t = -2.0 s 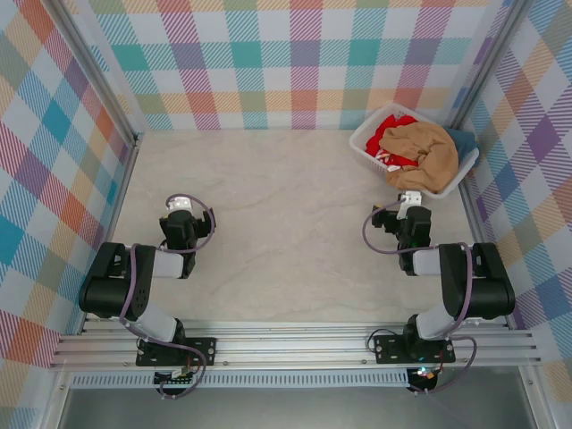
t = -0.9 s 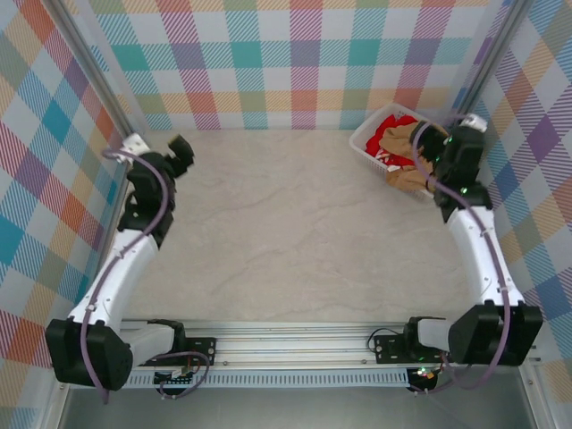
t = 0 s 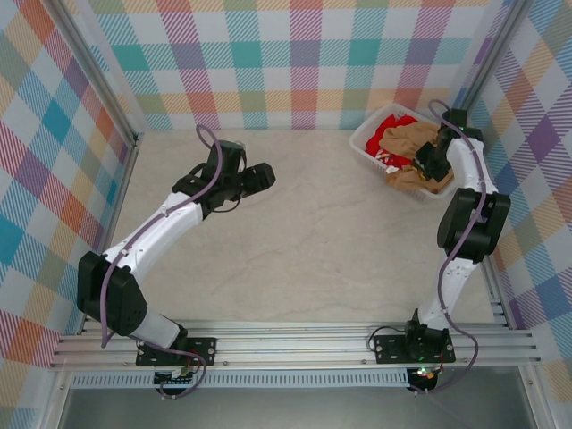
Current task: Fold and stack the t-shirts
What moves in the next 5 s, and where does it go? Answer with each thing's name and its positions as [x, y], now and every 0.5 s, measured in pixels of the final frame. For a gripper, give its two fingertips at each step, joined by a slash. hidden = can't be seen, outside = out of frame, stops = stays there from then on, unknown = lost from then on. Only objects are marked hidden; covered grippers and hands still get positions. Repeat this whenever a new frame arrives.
tan t-shirt with bear print: [421, 157] [358, 177] [295, 197] [264, 211] [271, 220] [276, 224] [276, 224] [277, 224] [278, 223] [278, 223] [270, 206]
robot's left gripper: [248, 184]/[269, 176] [242, 176]/[263, 168] [180, 161]/[207, 148] [203, 187]/[224, 179] [260, 225]/[280, 224] [267, 238]/[285, 250] [279, 242]/[281, 245] [286, 228]/[291, 233] [287, 235]/[296, 245] [296, 226]/[296, 226] [290, 140]/[291, 140]
robot's right gripper: [416, 170]/[420, 174] [406, 100]/[406, 100] [309, 52]/[309, 52] [317, 200]/[317, 200] [330, 197]/[330, 197] [343, 195]/[353, 200] [355, 232]/[368, 240] [349, 237]/[360, 247] [345, 239]/[356, 250] [347, 244]/[355, 253] [335, 244]/[345, 252]

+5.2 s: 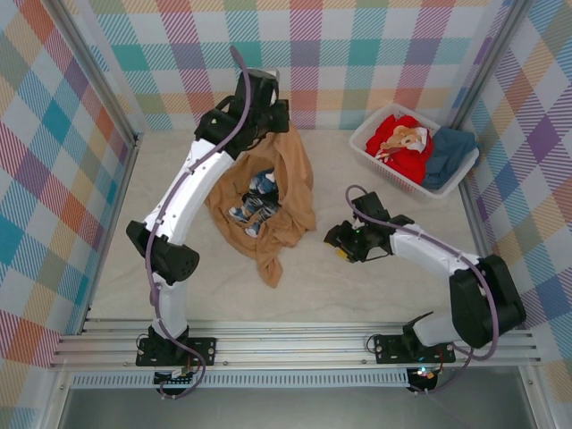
tan t-shirt with bear print: [266, 198] [252, 190] [274, 197] [295, 204] [293, 205] [284, 204] [275, 204] [275, 204] [275, 204] [273, 207] [272, 212]
robot's left gripper: [277, 110]/[277, 110] [243, 106]/[243, 106] [230, 126]/[231, 126] [213, 146]/[213, 146] [179, 208]/[192, 199] [181, 242]/[193, 232] [207, 246]/[216, 231] [220, 237]/[222, 229] [212, 229]/[212, 228] [209, 242]/[209, 241] [204, 294]/[206, 291]
robot's right gripper: [326, 243]/[336, 252] [261, 247]/[277, 254] [297, 248]/[298, 248] [354, 184]/[354, 184] [329, 180]/[342, 186] [324, 258]/[335, 262] [323, 254]/[323, 254] [323, 254]/[323, 254] [326, 252]/[326, 252] [334, 246]/[334, 246] [352, 242]/[352, 242]

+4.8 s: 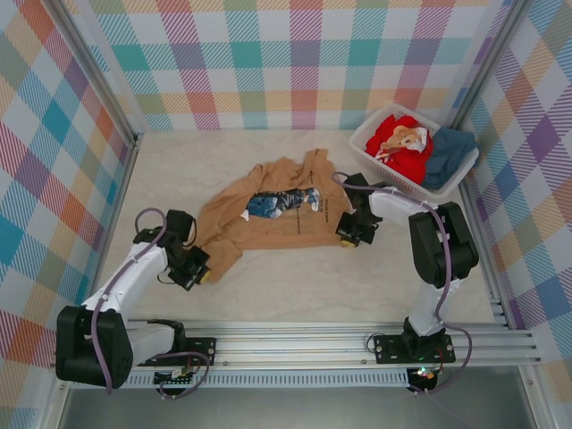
tan t-shirt with bear print: [273, 210] [271, 214] [271, 214] [275, 209] [268, 167] [229, 168] [229, 168] [221, 114] [244, 175] [252, 208] [255, 206]
robot's left gripper: [205, 276]/[205, 276] [201, 296]/[211, 286] [207, 302]/[215, 294] [213, 254]/[213, 254] [157, 133]/[157, 133] [68, 65]/[68, 65] [135, 67]/[135, 67] [78, 23]/[78, 23] [204, 276]/[204, 276] [206, 288]/[206, 288] [213, 265]/[213, 265]
robot's right gripper: [347, 243]/[347, 243] [352, 242]/[352, 242] [352, 244]/[352, 244] [351, 231]/[351, 231] [363, 132]/[363, 132] [380, 107]/[380, 107] [327, 96]/[327, 96] [360, 56]/[360, 56] [334, 227]/[334, 227] [347, 247]/[347, 247] [358, 241]/[358, 241]

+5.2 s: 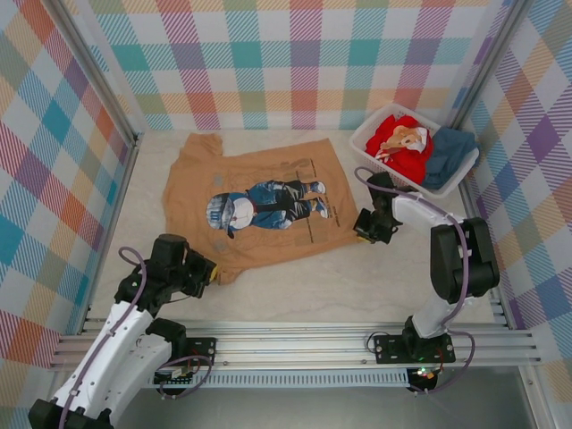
tan t-shirt with bear print: [256, 206] [258, 205] [259, 205] [260, 206] [260, 205] [258, 202] [256, 198] [255, 191] [252, 187] stops
robot's left gripper: [215, 268]/[215, 268] [218, 285]/[218, 285] [253, 275]/[254, 275] [212, 289]/[224, 273] [211, 283]/[212, 281] [201, 245]/[201, 245] [191, 244]/[191, 244] [183, 207]/[183, 207] [171, 196]/[181, 188] [214, 233]/[225, 230] [218, 231]/[218, 231]
robot's right gripper: [362, 238]/[362, 238] [366, 238]/[366, 238] [375, 219]/[375, 219] [370, 225]/[370, 225] [368, 225]/[368, 225] [365, 224]/[365, 224] [358, 218]/[358, 218] [348, 195]/[348, 195] [332, 194]/[332, 194] [333, 206]/[333, 206] [333, 203]/[333, 203]

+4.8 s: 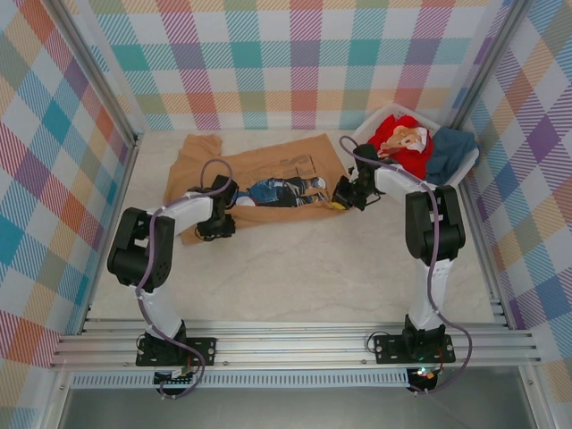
tan t-shirt with bear print: [249, 186] [249, 186] [248, 192] [249, 197] [249, 202] [249, 206] [249, 208] [250, 208] [251, 206] [253, 198] [252, 198]
robot's left gripper: [214, 236]/[222, 235] [219, 232]/[219, 232] [231, 256]/[231, 256] [241, 281]/[253, 277] [231, 279]/[231, 279] [239, 292]/[239, 292] [219, 306]/[219, 306] [188, 270]/[198, 262] [192, 241]/[198, 236] [192, 220]/[205, 213] [195, 284]/[205, 273]
robot's right gripper: [333, 204]/[333, 204] [333, 203]/[333, 203] [336, 205]/[336, 205] [338, 210]/[338, 210] [341, 214]/[341, 214] [341, 214]/[341, 214] [343, 220]/[343, 220] [345, 219]/[345, 219] [346, 225]/[346, 225] stops

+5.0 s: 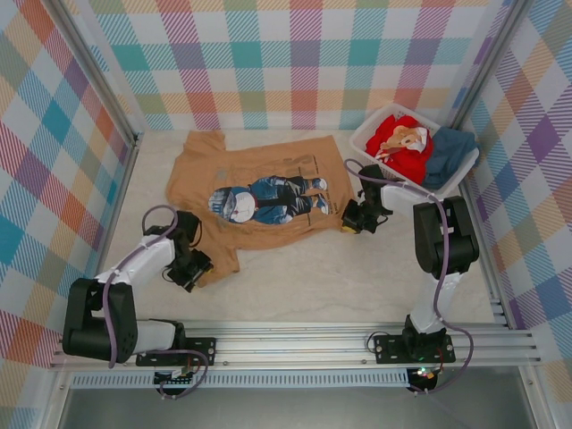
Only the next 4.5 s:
tan t-shirt with bear print: [252, 198] [252, 198] [252, 199] [249, 202] [246, 205] [246, 208] [250, 214] [254, 218] stops
robot's left gripper: [195, 285]/[205, 274] [202, 286]/[203, 286] [204, 296]/[204, 296] [198, 289]/[206, 279] [199, 283]/[199, 283] [198, 305]/[198, 305] [191, 301]/[191, 301] [195, 308]/[195, 308] stops
robot's right gripper: [346, 229]/[346, 229] [345, 229]/[345, 229] [346, 231]/[346, 231] [347, 232]/[347, 232] [346, 232]/[346, 232] [347, 238]/[347, 238] [366, 247]/[366, 247] [364, 252]/[373, 255] [363, 255]/[370, 258] [366, 255]/[376, 259]

